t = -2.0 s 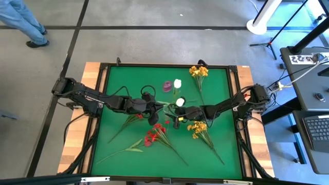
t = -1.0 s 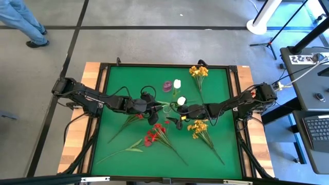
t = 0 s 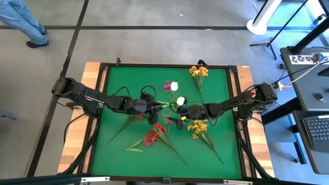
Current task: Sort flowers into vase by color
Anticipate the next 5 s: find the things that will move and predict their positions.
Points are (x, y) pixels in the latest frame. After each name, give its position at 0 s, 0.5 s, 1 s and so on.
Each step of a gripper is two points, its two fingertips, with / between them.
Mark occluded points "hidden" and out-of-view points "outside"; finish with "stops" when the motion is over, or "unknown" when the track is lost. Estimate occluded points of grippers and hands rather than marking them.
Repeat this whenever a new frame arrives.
yellow flower bunch: (203, 135) (203, 135) (203, 135) (203, 135) (203, 135) (203, 135) (203, 135) (203, 134) (203, 134) (200, 133) (202, 128)
robot's left gripper: (161, 105)/(162, 108) (161, 105)/(162, 108) (160, 105)/(161, 108) (159, 105)/(160, 108) (158, 105)/(160, 108) (154, 105)/(156, 108) (144, 99)/(145, 102) (144, 102)/(145, 105) stops
robot's right gripper: (167, 117)/(170, 107) (167, 120)/(169, 107) (168, 122)/(169, 110) (173, 122)/(174, 109) (183, 125)/(183, 112) (189, 123)/(190, 110) (201, 129)/(204, 118) (212, 143)/(214, 135) (208, 145)/(213, 138) (208, 138)/(209, 137) (209, 136)/(209, 136)

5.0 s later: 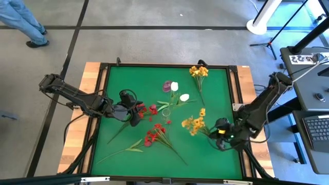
white tulip: (172, 97) (172, 97) (172, 97) (172, 96) (171, 96) (171, 96) (168, 96) (166, 96) stops
yellow flower bunch: (202, 128) (197, 126) (193, 124) (185, 120) (177, 115) (170, 111) (169, 111) (169, 111) (169, 111) (168, 113) (167, 114)
robot's left gripper: (143, 103)/(144, 107) (143, 102)/(144, 106) (143, 102)/(144, 106) (143, 102)/(144, 106) (143, 102)/(144, 105) (143, 102)/(144, 105) (143, 102)/(144, 105) (143, 102)/(145, 105) (143, 102)/(145, 105) (142, 102)/(144, 106) (135, 106)/(137, 109)
robot's right gripper: (209, 136)/(209, 136) (208, 137)/(208, 137) (186, 126)/(186, 126) (172, 113)/(172, 113) (167, 109)/(167, 108) (166, 113)/(169, 105) (170, 114)/(174, 105) (170, 116)/(176, 103) (171, 121)/(177, 105) (178, 120)/(190, 105) (200, 104)/(214, 88)

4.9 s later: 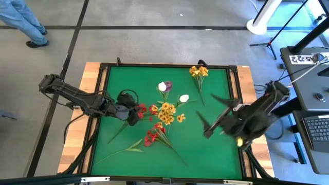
dark pink tulip: (168, 105) (168, 105) (168, 105) (168, 105) (168, 105) (168, 105) (171, 101) (172, 89) (168, 75) (163, 64) (161, 63)
robot's left gripper: (138, 106)/(140, 109) (131, 109)/(133, 112) (130, 117)/(132, 120) (130, 117)/(132, 119) (131, 117)/(133, 120) (131, 117)/(133, 120) (131, 117)/(133, 120) (130, 116)/(133, 119) (132, 108)/(134, 110) (138, 103)/(140, 105) (147, 94)/(149, 97)
robot's right gripper: (195, 111)/(209, 95) (211, 73)/(226, 65) (206, 75)/(214, 71) (192, 93)/(194, 87) (185, 100)/(186, 95) (185, 104)/(186, 99) (189, 102)/(189, 101) (192, 95)/(192, 95) (188, 83)/(188, 83) (174, 79)/(174, 79) (169, 78)/(169, 78)

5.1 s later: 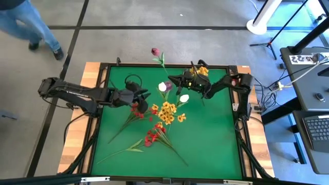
dark pink tulip: (161, 62) (155, 61) (154, 63) (149, 70) (145, 73) stops
purple glass vase: (167, 86) (167, 87) (167, 87) (166, 88) (166, 89) (166, 89) (166, 89) (166, 89) (166, 89) (166, 89) (171, 92)
robot's left gripper: (148, 91)/(150, 94) (150, 84)/(152, 87) (150, 85)/(152, 88) (150, 85)/(152, 88) (150, 87)/(152, 90) (148, 93)/(150, 95) (144, 87)/(146, 88) (138, 77)/(142, 78) (135, 70)/(139, 70) (137, 70)/(138, 70) (139, 71)/(139, 71)
robot's right gripper: (168, 77)/(168, 77) (163, 75)/(163, 75) (162, 77)/(162, 77) (162, 81)/(162, 80) stops

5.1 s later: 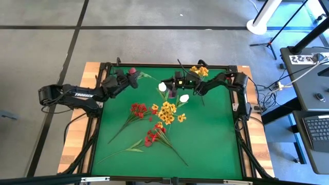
dark pink tulip: (145, 76) (151, 75) (153, 75) (154, 75) (153, 76) (150, 75) (146, 70) (145, 73) (140, 75) (137, 77) (137, 78)
purple glass vase: (172, 93) (172, 93) (172, 93) (170, 92) (168, 92) (162, 88) (152, 81) (150, 79) stops
robot's left gripper: (140, 71)/(140, 71) (147, 70)/(147, 71) (153, 69)/(153, 69) (153, 71)/(153, 71) (153, 71)/(153, 71) (150, 69)/(150, 69) (146, 63)/(146, 63) (144, 66)/(147, 70) (136, 66)/(142, 72) (131, 67)/(137, 73) (128, 91)/(132, 98)
robot's right gripper: (161, 83)/(161, 81) (164, 83)/(165, 78) (175, 81)/(177, 74) (182, 84)/(184, 78) (181, 99)/(182, 91) (178, 103)/(179, 96) (177, 100)/(178, 93) stops

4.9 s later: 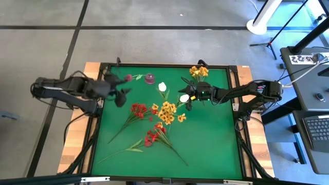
red flower bunch: (132, 118) (132, 118) (132, 118) (131, 114) (134, 108) (137, 101) (132, 91) (132, 86) (137, 78) (142, 67) (145, 60)
robot's left gripper: (128, 83)/(132, 90) (126, 117)/(130, 124) (123, 124)/(127, 129) (123, 120)/(128, 124) (124, 120)/(124, 120) (132, 110)/(132, 110) (129, 97)/(129, 97) (130, 90)/(130, 90) (146, 111)/(146, 111) (151, 75)/(151, 75) (144, 64)/(144, 64)

